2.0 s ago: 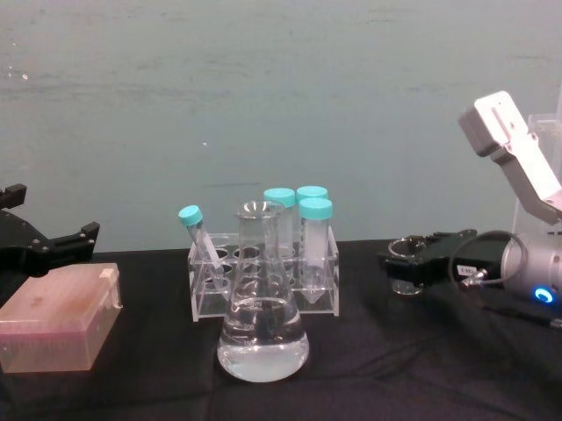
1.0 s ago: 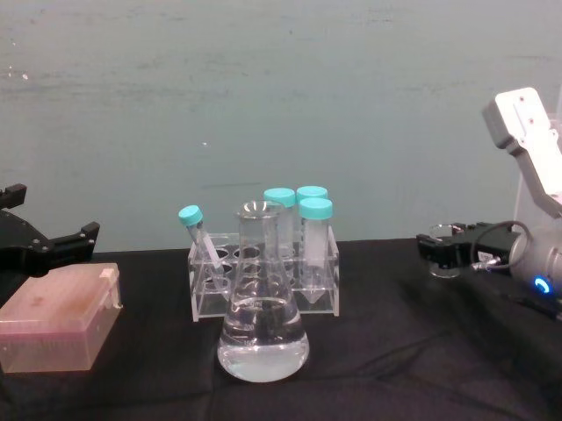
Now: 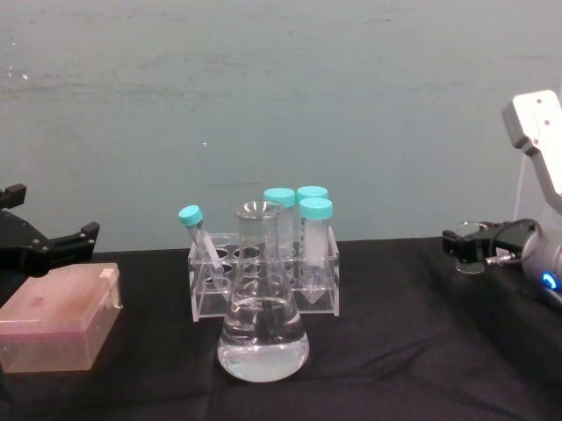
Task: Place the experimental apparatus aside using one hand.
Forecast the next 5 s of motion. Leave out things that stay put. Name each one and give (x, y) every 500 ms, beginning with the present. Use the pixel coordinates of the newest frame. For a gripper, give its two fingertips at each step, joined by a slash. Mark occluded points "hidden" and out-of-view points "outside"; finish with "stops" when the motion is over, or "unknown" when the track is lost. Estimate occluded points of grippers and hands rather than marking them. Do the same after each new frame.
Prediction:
small glass beaker: (471, 247) (476, 250) (475, 255) (474, 258) (473, 261) stops
right gripper: (446, 239)/(482, 229) (451, 242)/(488, 232) (450, 246)/(490, 235) (445, 249)/(494, 234) (441, 251)/(497, 234) (439, 251)/(499, 232) (438, 250)/(500, 231) (436, 234)/(498, 215) (427, 216)/(488, 194) (422, 219)/(477, 193) (402, 230)/(453, 201)

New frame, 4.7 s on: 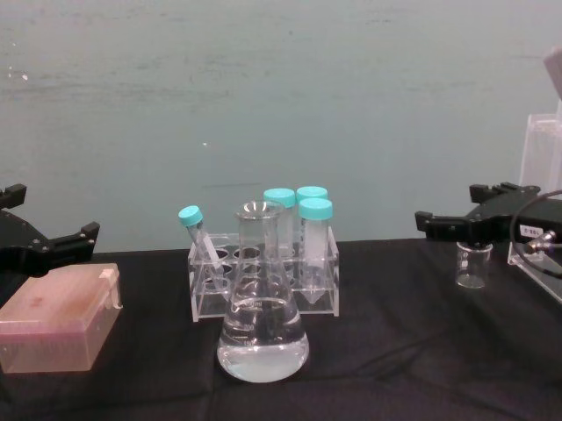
right gripper: (420, 220)/(473, 193) (390, 237)/(439, 206) (362, 258)/(407, 225) (340, 268)/(382, 230) (324, 268)/(364, 227) (316, 262)/(354, 221) (310, 258)/(345, 217) (304, 258)/(337, 217) (296, 254)/(328, 213) (285, 255)/(315, 214) (271, 257)/(300, 216)

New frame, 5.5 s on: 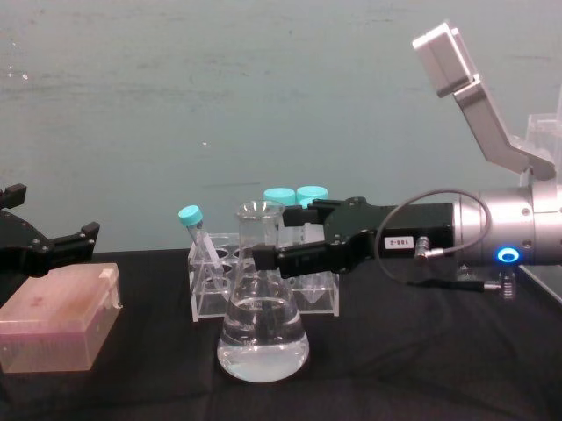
conical flask with clear liquid: (263, 298) (263, 298) (263, 298) (263, 298) (263, 298) (263, 298) (263, 298) (265, 294) (277, 280) (297, 267) (323, 255)
right gripper: (256, 257)/(285, 217) (247, 257)/(276, 218) (238, 259)/(268, 221) (232, 265)/(262, 227) (232, 262)/(262, 225) (233, 259)/(259, 228) (236, 253)/(255, 229) (240, 249)/(256, 227) (252, 235)/(269, 214) (274, 222)/(291, 201) (303, 208)/(321, 189)

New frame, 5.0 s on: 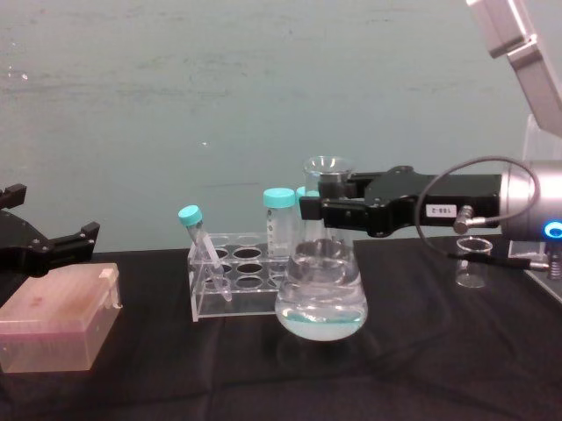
conical flask with clear liquid: (323, 255) (353, 259) (388, 259) (419, 258) (447, 258) (467, 257) (487, 256) (499, 256) (499, 257) (498, 260) (498, 261)
right gripper: (303, 208)/(321, 189) (335, 210)/(353, 194) (370, 209)/(390, 195) (400, 209)/(423, 196) (428, 209)/(453, 197) (448, 208)/(474, 197) (468, 207)/(496, 197) (479, 208)/(508, 198) (480, 209)/(508, 200) (479, 213)/(508, 203) (479, 215)/(508, 206)

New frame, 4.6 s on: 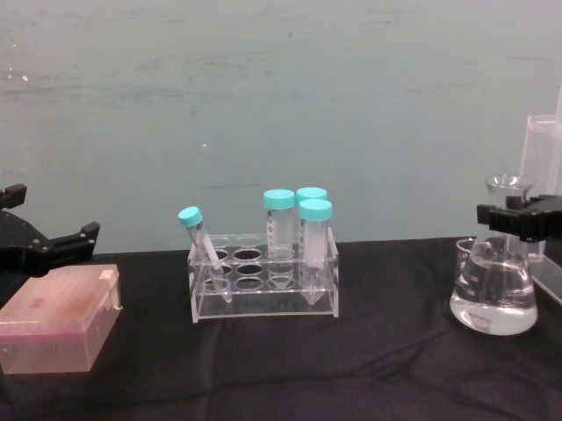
right gripper: (479, 214)/(508, 204) (479, 215)/(508, 206) (478, 218)/(509, 210) (474, 219)/(515, 207) (471, 220)/(520, 204) (471, 219)/(527, 200) (481, 216)/(538, 197) (499, 217)/(554, 197) (498, 226)/(550, 203) (481, 239)/(530, 212) (464, 252)/(511, 221)

